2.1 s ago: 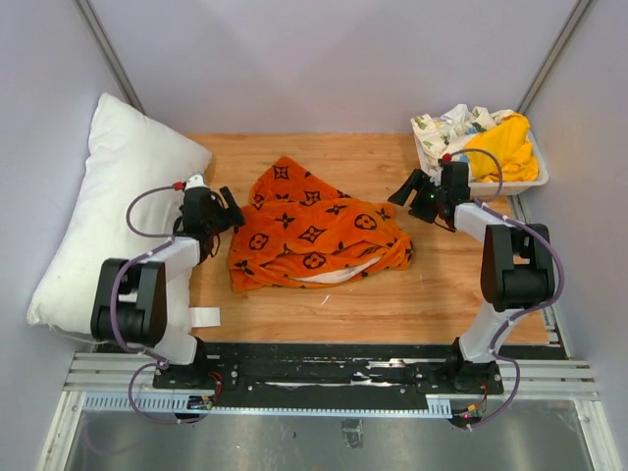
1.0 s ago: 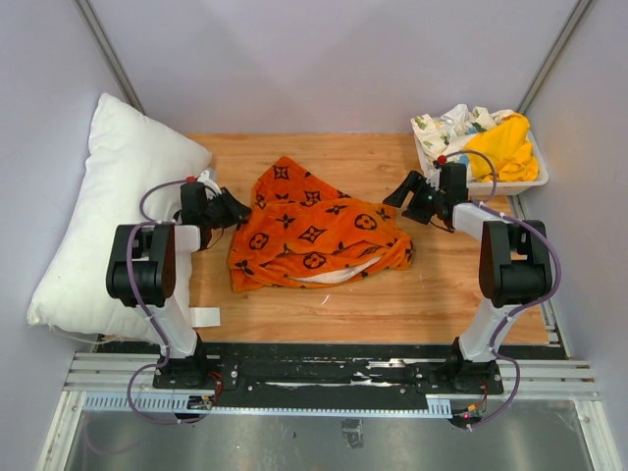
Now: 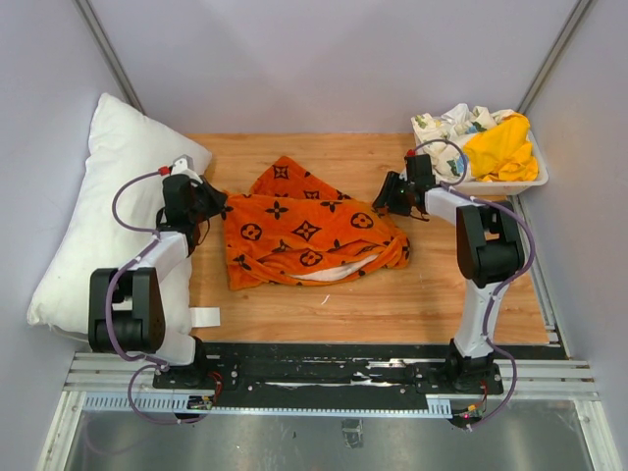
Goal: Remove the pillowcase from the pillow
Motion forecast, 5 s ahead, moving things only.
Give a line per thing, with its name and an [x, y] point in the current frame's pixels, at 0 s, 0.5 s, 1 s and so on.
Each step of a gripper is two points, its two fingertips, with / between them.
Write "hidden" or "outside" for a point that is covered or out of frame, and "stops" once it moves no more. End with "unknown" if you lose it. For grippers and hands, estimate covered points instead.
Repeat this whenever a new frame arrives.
orange patterned pillowcase: [305, 232] [305, 231] [310, 204] [310, 205] [303, 221] stops
robot's left gripper: [224, 195]/[224, 195] [224, 192]/[224, 192] [216, 158]/[216, 158] [206, 144]/[206, 144] [222, 218]/[222, 218] stops
robot's right gripper: [373, 206]/[386, 210] [380, 206]/[381, 207] [398, 146]/[398, 146] [408, 150]/[409, 151] [396, 237]/[396, 237] [379, 233]/[398, 237] [372, 224]/[393, 226] [364, 224]/[384, 222] [365, 224]/[367, 223] [365, 217]/[375, 214] [356, 215]/[371, 210]

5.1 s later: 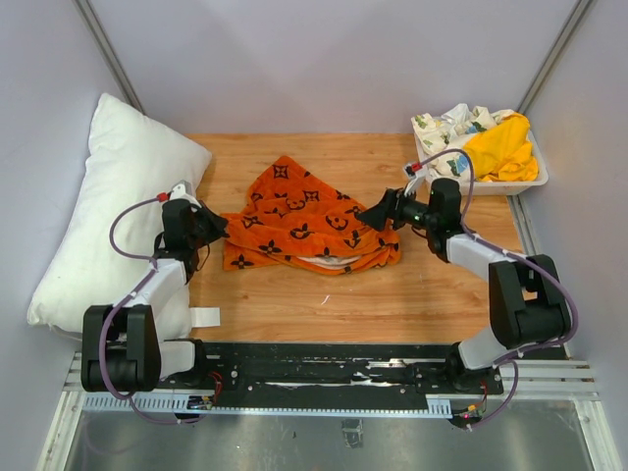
orange patterned pillowcase: [301, 225] [301, 225] [301, 225] [302, 224] [310, 214] [315, 159] [319, 178] [327, 216] [332, 225] [329, 218] [325, 195]
robot's left gripper: [226, 221]/[226, 220] [228, 222]/[228, 221] [228, 222]/[228, 221] [228, 222]/[229, 221] [225, 174]/[225, 174] [158, 55]/[159, 55] outside outside [192, 50]/[192, 50] [226, 82]/[227, 82] [223, 58]/[223, 58]
robot's right gripper: [358, 216]/[373, 210] [364, 226]/[378, 220] [370, 233]/[385, 228] [378, 233]/[382, 232] [390, 181]/[391, 181] [472, 60]/[474, 60] outside outside [456, 27]/[457, 27] [418, 88]/[419, 88] [422, 67]/[423, 67]

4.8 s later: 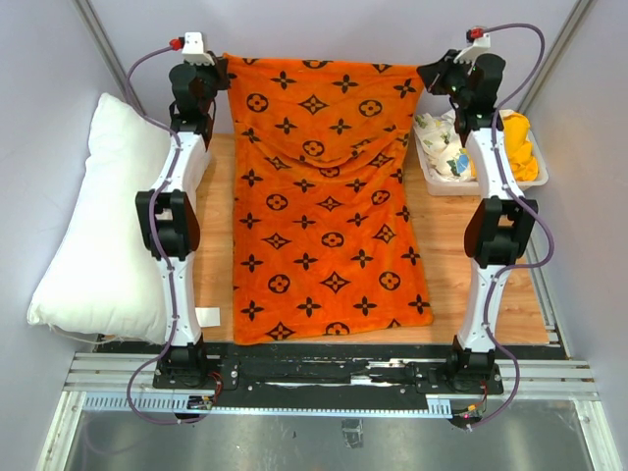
orange patterned pillowcase: [326, 201] [323, 184] [324, 193] [323, 208] [323, 233] [324, 254] [325, 259] [329, 166] [322, 230] [324, 212] [334, 241]
robot's left gripper: [223, 60]/[224, 60] [218, 40]/[218, 40] [224, 51]/[224, 51] [216, 102]/[216, 102] [200, 167]/[200, 167] [208, 232]/[208, 232] [217, 257]/[217, 257] [131, 79]/[131, 79] outside outside [216, 85]/[216, 85]
robot's right gripper: [422, 69]/[423, 69] [427, 57]/[428, 57] [425, 75]/[426, 75] [434, 102]/[435, 102] [439, 154]/[440, 154] [431, 232]/[432, 233] [435, 252]/[435, 253] [531, 61]/[533, 61] outside outside [429, 76]/[430, 76]

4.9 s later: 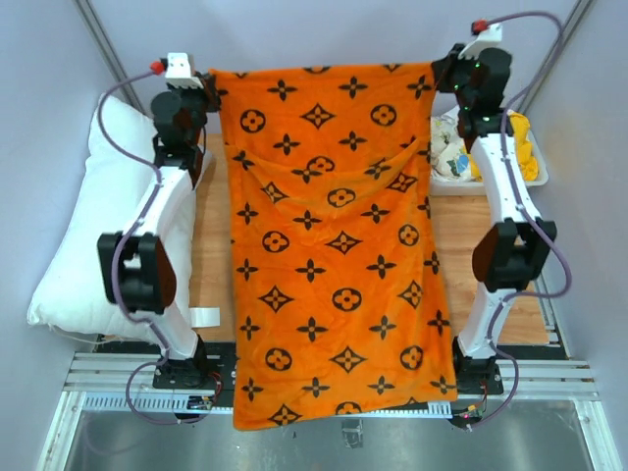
orange patterned pillowcase: [335, 246] [327, 209] [325, 200] [327, 228] [328, 243] [329, 244] [329, 244] [329, 244] [329, 244] [329, 249] [329, 254]
robot's left gripper: [209, 74]/[210, 74] [226, 77]/[227, 77] [225, 110]/[225, 110] [207, 167]/[208, 167] [223, 224]/[223, 224] [229, 253]/[229, 253] [213, 241]/[239, 236] [259, 212]/[288, 209] [271, 242]/[300, 243] [278, 278]/[308, 281] [279, 313]/[307, 313]
robot's right gripper: [438, 62]/[439, 63] [418, 87]/[418, 87] [425, 96]/[426, 96] [440, 153]/[441, 153] [439, 224]/[440, 225] [436, 253]/[438, 255] [444, 227]/[470, 250] [398, 231]/[429, 237] [386, 256]/[412, 255] [384, 280]/[412, 276] [389, 308]/[417, 304]

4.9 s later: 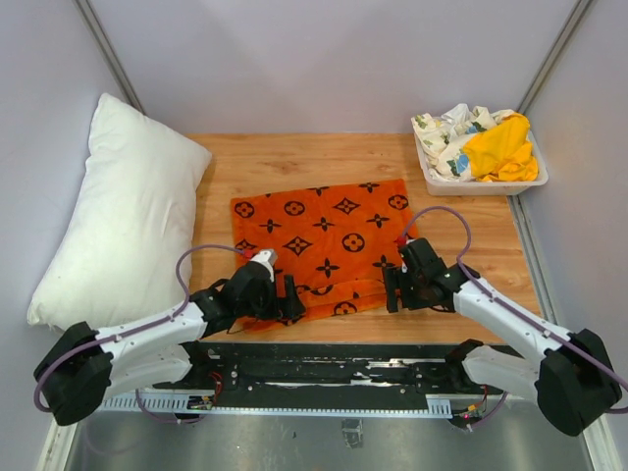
robot's left gripper: [277, 309]/[305, 309] [302, 318]/[328, 324] [306, 327]/[332, 342] [295, 327]/[322, 340] [316, 269]/[342, 280] [338, 284]/[359, 294] [351, 313]/[368, 325] [334, 259]/[355, 266] [283, 234]/[298, 229] [269, 224]/[285, 212] [255, 200]/[275, 190]
robot's right gripper: [389, 306]/[417, 302] [384, 271]/[415, 268] [379, 288]/[407, 281] [391, 305]/[420, 301] [379, 269]/[408, 265] [383, 294]/[410, 289] [385, 303]/[415, 298] [400, 197]/[422, 202] [384, 204]/[390, 205] [397, 224]/[402, 227] [400, 223]/[411, 229]

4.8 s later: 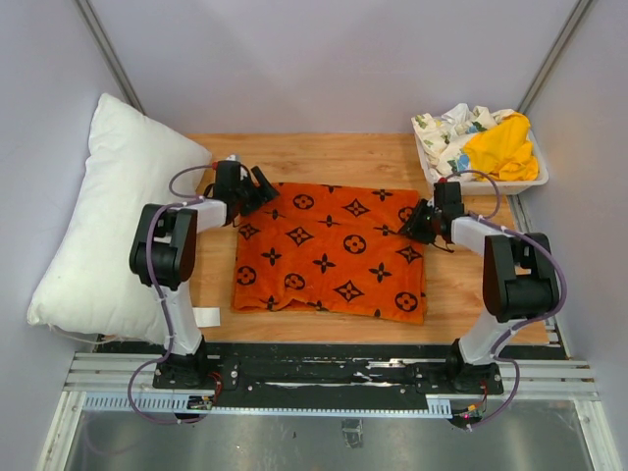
robot's left gripper: [259, 205]/[278, 194] [306, 193]/[318, 194] [291, 233]/[295, 230] [260, 229]/[265, 224] [278, 198]/[295, 195] [259, 215]/[273, 206] [240, 203]/[259, 194] stops
robot's right gripper: [400, 231]/[407, 235] [360, 199]/[366, 200] [339, 233]/[342, 234] [385, 225]/[390, 229] [353, 201]/[368, 204] [383, 217]/[396, 226] [404, 200]/[420, 209] [416, 216]/[426, 222] [417, 218]/[423, 221] [413, 214]/[419, 218] [415, 209]/[416, 209]

